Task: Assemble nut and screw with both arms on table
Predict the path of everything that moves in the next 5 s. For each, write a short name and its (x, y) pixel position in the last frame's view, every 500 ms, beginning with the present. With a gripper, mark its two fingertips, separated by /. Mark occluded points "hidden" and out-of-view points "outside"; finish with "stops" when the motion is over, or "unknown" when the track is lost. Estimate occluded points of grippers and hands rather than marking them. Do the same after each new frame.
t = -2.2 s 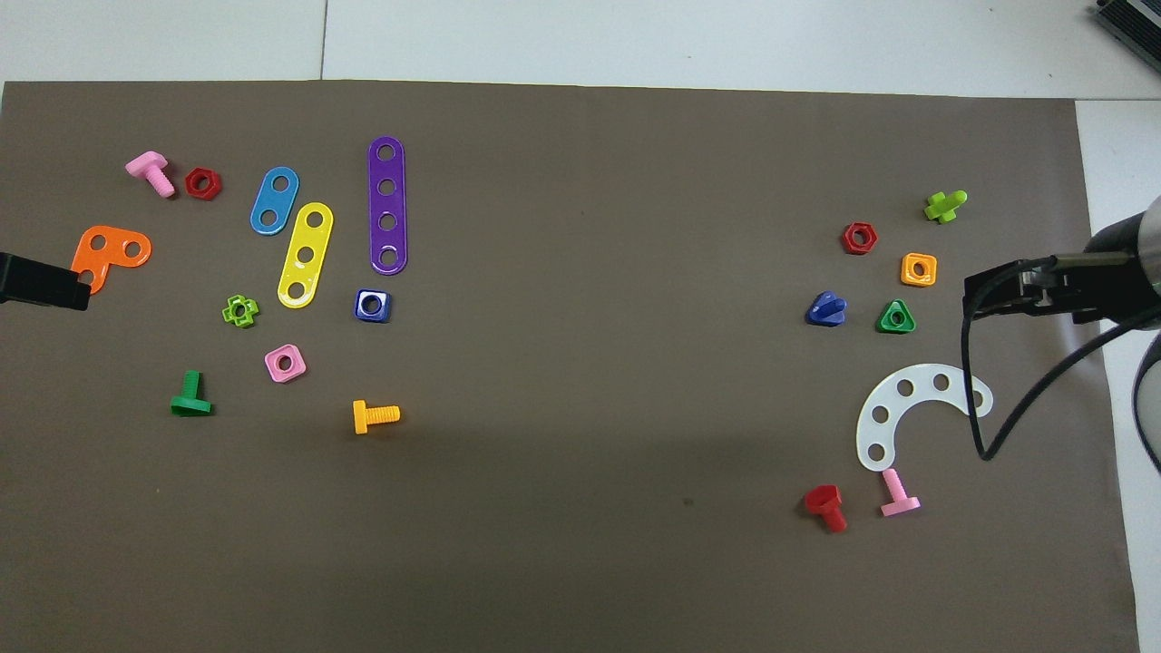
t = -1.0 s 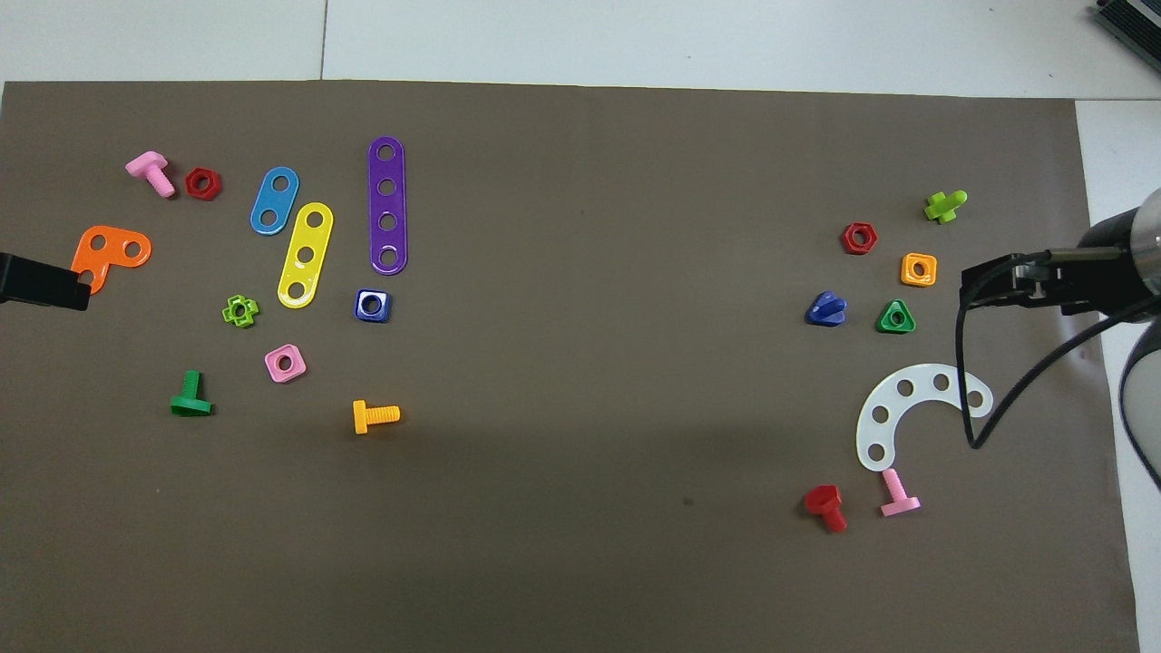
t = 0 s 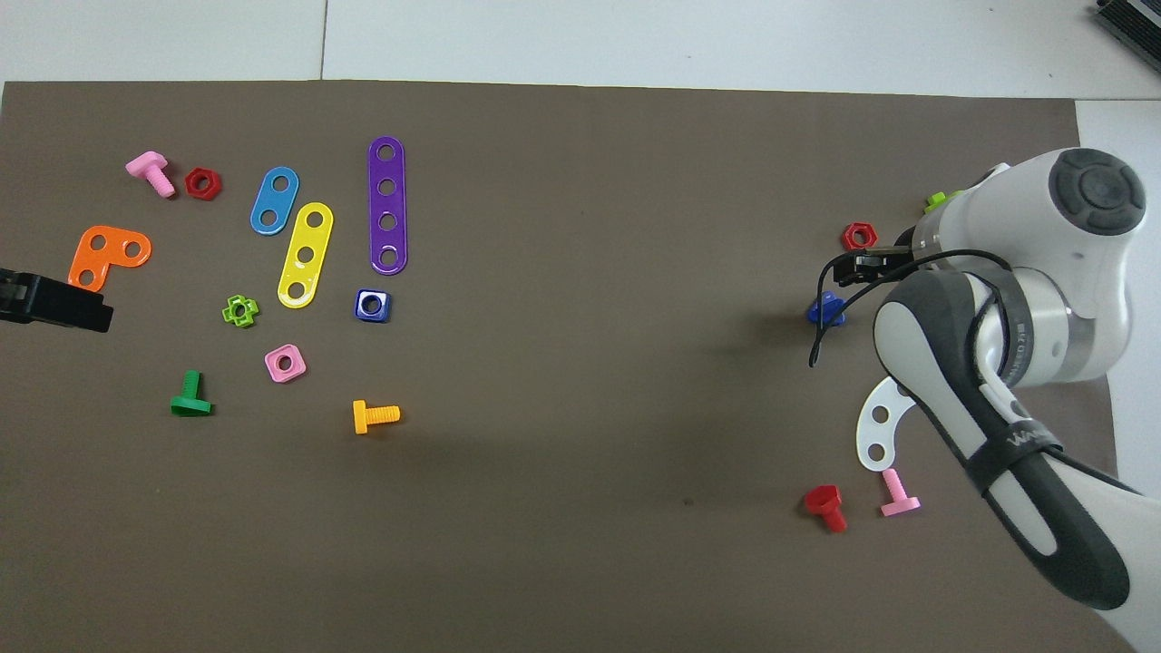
blue triangular-head screw: (825, 310) (825, 310) (825, 310) (825, 310) (821, 308) (782, 301) (664, 310) hidden hidden (575, 368) (575, 368)
robot's left gripper: (98, 317)/outside (112, 338)/(8, 322) (113, 339)/(8, 323) (140, 331)/(41, 323) (175, 328)/(82, 321) (256, 301)/(176, 300) (345, 286)/(285, 290) (391, 278)/(340, 281) (388, 297)/(342, 295) (386, 307)/(351, 304) (387, 299)/(356, 296)
robot's right gripper: (902, 280)/(843, 278) (863, 300)/(813, 300) (852, 304)/(819, 304) (845, 301)/(819, 301) (837, 300)/(825, 300) (755, 290)/(741, 289) (635, 312)/(621, 309) (580, 339)/(568, 336) (589, 354)/(574, 352) (628, 342)/(573, 329) (764, 286)/(692, 263)

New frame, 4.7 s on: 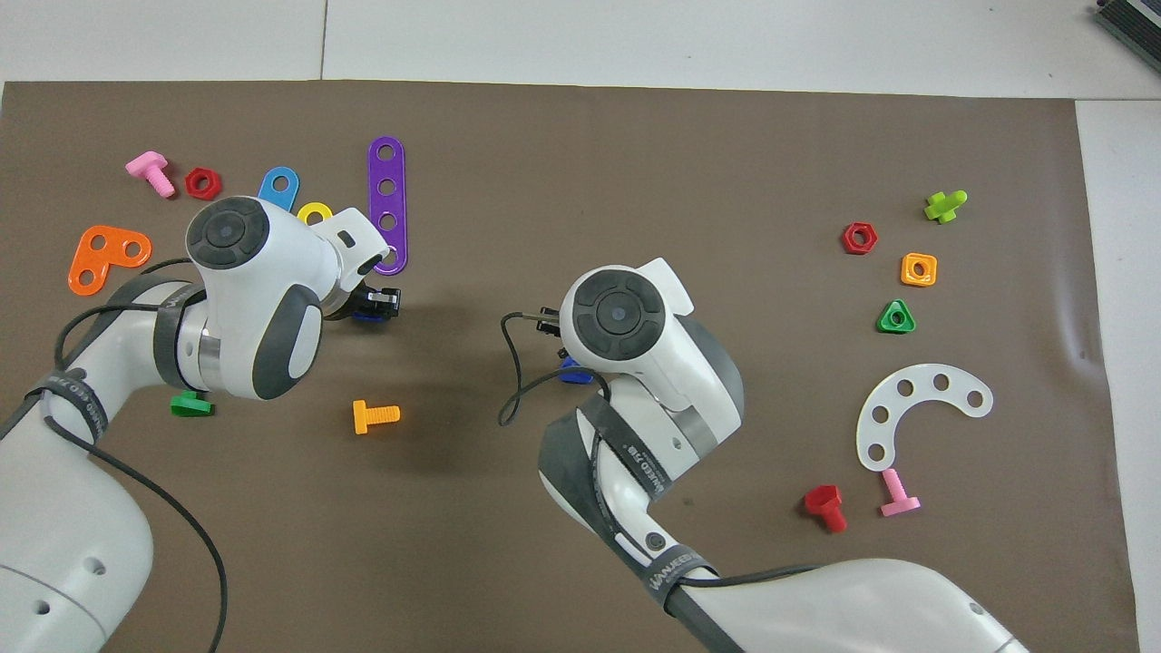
blue square nut: (372, 307) (399, 298) (466, 307) (524, 321) hidden hidden (577, 372) stops
robot's left gripper: (384, 307)/(354, 304) (413, 292)/(382, 291) (500, 312)/(467, 316) (566, 335)/(534, 341) (594, 360)/(562, 367) (592, 369)/(561, 375) (606, 355)/(553, 366) (531, 282)/(458, 297) (320, 252)/(239, 258) (171, 277)/(80, 286) (137, 304)/(33, 312)
robot's right gripper: (681, 314)/(614, 295) (844, 270)/(767, 247) (984, 258)/(896, 237) (1064, 264)/(968, 247) (1059, 274)/(963, 263) (1054, 283)/(959, 272) stops

